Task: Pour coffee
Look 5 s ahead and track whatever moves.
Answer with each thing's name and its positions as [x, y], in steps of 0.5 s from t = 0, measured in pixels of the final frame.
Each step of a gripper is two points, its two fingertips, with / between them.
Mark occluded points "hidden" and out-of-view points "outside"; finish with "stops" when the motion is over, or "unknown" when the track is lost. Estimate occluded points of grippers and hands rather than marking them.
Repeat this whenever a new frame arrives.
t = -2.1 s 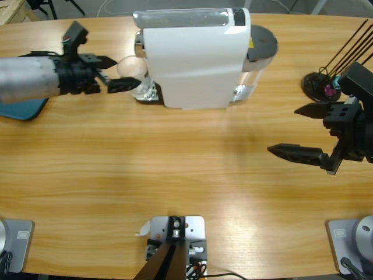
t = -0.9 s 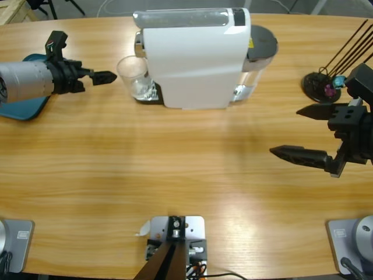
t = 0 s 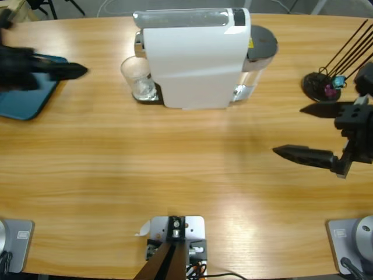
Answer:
robot's left gripper: [49, 66]/[77, 73] outside/[6, 111] outside/[11, 108] outside/[11, 107] outside/[11, 107] outside/[11, 107] outside/[11, 107] outside/[11, 107] outside/[9, 107] stops
robot's right gripper: [292, 148]/[313, 115] outside outside outside outside outside [246, 3]/[246, 3] [243, 7]/[249, 2] outside outside outside

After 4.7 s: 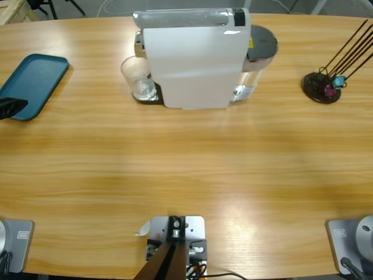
robot's right gripper: outside outside outside outside [235, 2]/[235, 2] outside outside outside [244, 1]/[244, 1] [226, 12]/outside outside

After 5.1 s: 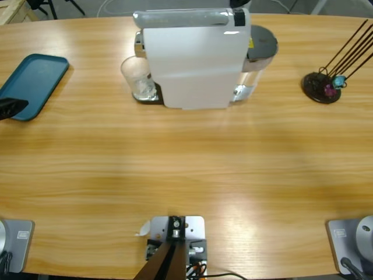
robot's right gripper: outside outside outside outside outside outside outside [246, 2]/[246, 2] [244, 4]/[244, 4] [234, 10]/outside outside

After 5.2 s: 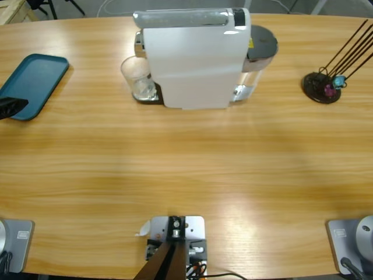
robot's right gripper: outside outside outside outside outside outside outside [247, 3]/[247, 3] [243, 3]/[243, 3] [241, 7]/[241, 7] [220, 8]/outside

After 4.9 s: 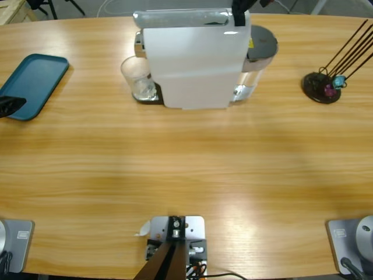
robot's right gripper: [221, 17]/outside outside outside outside outside outside outside [245, 0]/[245, 0] [244, 2]/[244, 2] [244, 4]/[244, 4] [242, 4]/[242, 4]

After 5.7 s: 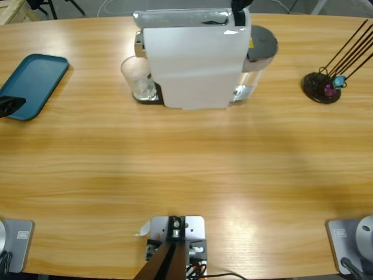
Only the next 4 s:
robot's right gripper: [241, 2]/[241, 2] outside outside outside [239, 6]/outside [318, 89]/[358, 49] [293, 119]/[328, 80] [288, 128]/[321, 88] [287, 131]/[319, 92]

